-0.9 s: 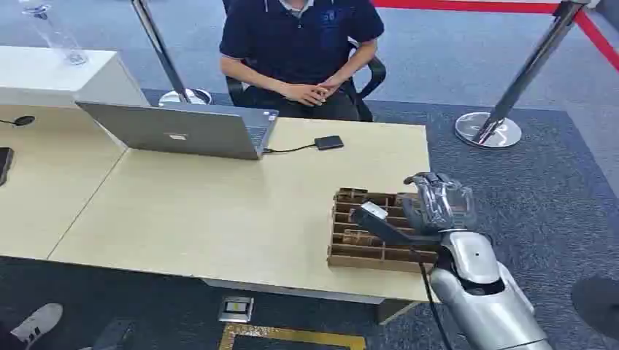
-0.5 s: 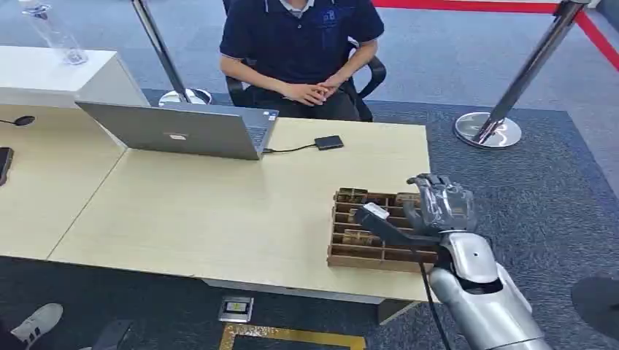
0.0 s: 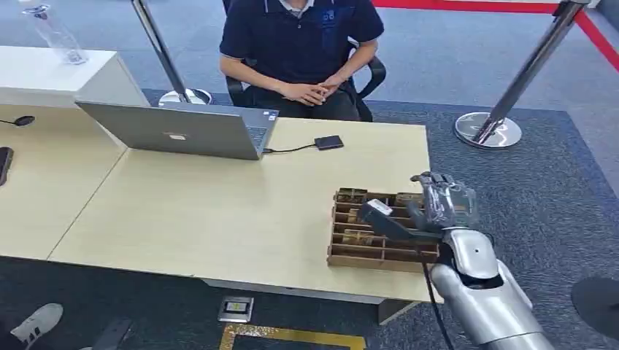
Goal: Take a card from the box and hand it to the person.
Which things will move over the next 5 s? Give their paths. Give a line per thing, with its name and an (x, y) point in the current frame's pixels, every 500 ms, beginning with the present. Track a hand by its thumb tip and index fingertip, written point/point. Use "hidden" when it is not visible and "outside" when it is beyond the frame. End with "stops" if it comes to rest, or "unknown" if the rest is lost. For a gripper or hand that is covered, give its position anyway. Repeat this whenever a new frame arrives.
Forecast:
small golden-brown card: (409, 199) (409, 199) (409, 199) (409, 199) (409, 199) (409, 199) (409, 199) (410, 198) (411, 197) (416, 193) (378, 165)
five-fingered robot hand: (410, 203)/(411, 179) (413, 203)/(413, 182) (423, 201)/(421, 192) (422, 200)/(420, 191) (417, 200)/(415, 186) (413, 200)/(411, 185) (411, 200)/(409, 186) (411, 198)/(409, 188) (411, 197)/(409, 190) (419, 194)/(416, 188) (386, 169)/(381, 162)

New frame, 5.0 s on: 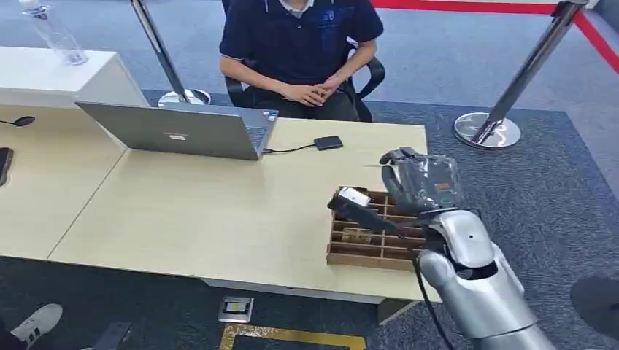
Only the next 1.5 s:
small golden-brown card: (378, 165) (314, 120) (321, 120) (327, 121)
five-fingered robot hand: (386, 169)/(381, 162) (323, 122)/(318, 114) (329, 122)/(325, 114) (334, 122)/(331, 113)
human hand on the left: (319, 89)/(325, 96) (323, 78)/(327, 90) (320, 103)/(317, 115) (317, 122)/(309, 134)
human hand on the right: (316, 86)/(314, 97) (324, 82)/(320, 93) (332, 87)/(330, 97) (339, 91)/(338, 101)

